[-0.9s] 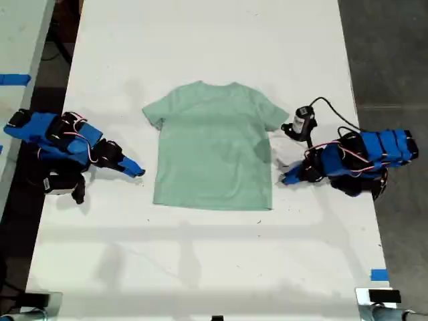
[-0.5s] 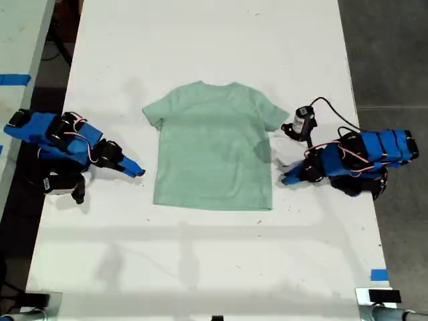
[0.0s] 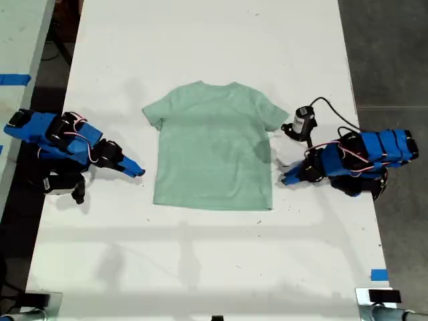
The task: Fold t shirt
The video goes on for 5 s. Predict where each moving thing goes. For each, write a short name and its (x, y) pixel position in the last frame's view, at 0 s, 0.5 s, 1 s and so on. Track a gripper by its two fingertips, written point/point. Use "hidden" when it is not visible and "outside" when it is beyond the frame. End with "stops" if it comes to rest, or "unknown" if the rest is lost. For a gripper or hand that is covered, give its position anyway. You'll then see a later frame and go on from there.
robot's left gripper: (137, 177)/(140, 176) (137, 177)/(140, 176) (137, 177)/(140, 176) (143, 165)/(146, 163) stops
robot's right gripper: (288, 177)/(286, 180) (288, 177)/(286, 180) (287, 176)/(285, 178) (287, 156)/(280, 153) (301, 120)/(283, 114) (293, 116)/(283, 111) (290, 113)/(289, 113) (256, 96)/(255, 96) (221, 121)/(218, 121) (234, 108)/(222, 105) (287, 159)/(283, 158)

